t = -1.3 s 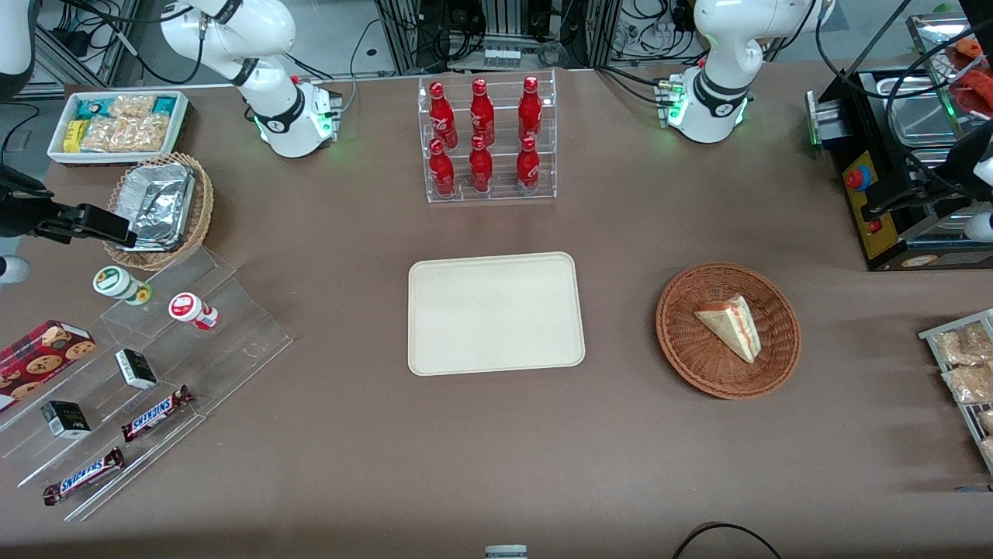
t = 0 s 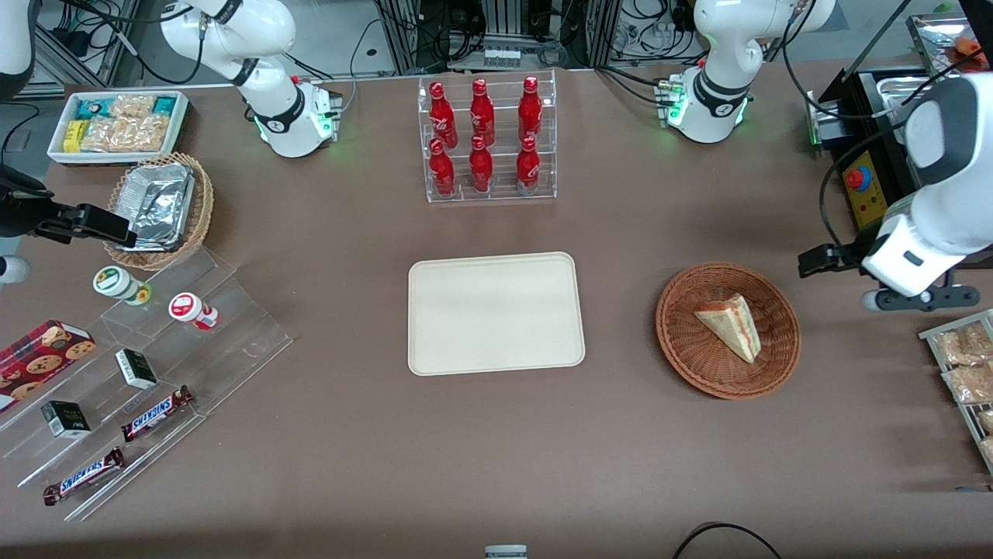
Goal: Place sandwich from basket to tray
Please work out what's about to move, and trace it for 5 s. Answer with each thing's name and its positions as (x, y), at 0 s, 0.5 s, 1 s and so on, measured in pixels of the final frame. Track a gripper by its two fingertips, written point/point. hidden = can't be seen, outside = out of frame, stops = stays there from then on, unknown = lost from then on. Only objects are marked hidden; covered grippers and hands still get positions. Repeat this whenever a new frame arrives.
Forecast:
wedge sandwich: (732, 326) (732, 326) (732, 326) (732, 326) (732, 326) (732, 326) (732, 326) (721, 327) (648, 333) (570, 338) (526, 334)
gripper: (802, 274)/(856, 270) (773, 294)/(821, 289) (747, 310)/(785, 291) (742, 324)/(771, 297) (724, 325)/(754, 299) (718, 324)/(748, 298) (722, 318)/(736, 306) (722, 311)/(728, 307) (642, 307)/(649, 304) (563, 310)/(570, 309) (519, 311)/(526, 310)

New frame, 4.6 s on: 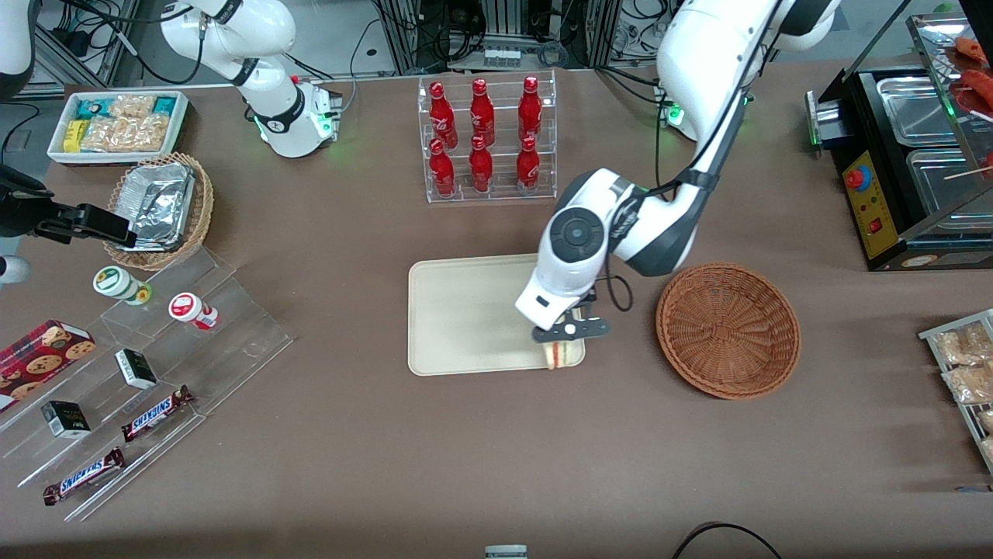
wedge sandwich: (554, 339) (519, 332) (503, 325) (497, 317) (492, 311) stops
gripper: (552, 311)/(560, 310) (513, 310)/(520, 309) (498, 303)/(505, 302) (489, 293)/(496, 292) (486, 290)/(493, 289) (482, 293)/(496, 290) (467, 298)/(509, 289) (509, 302)/(556, 293) (602, 312)/(653, 304) (695, 290)/(750, 289) (758, 248)/(815, 249)

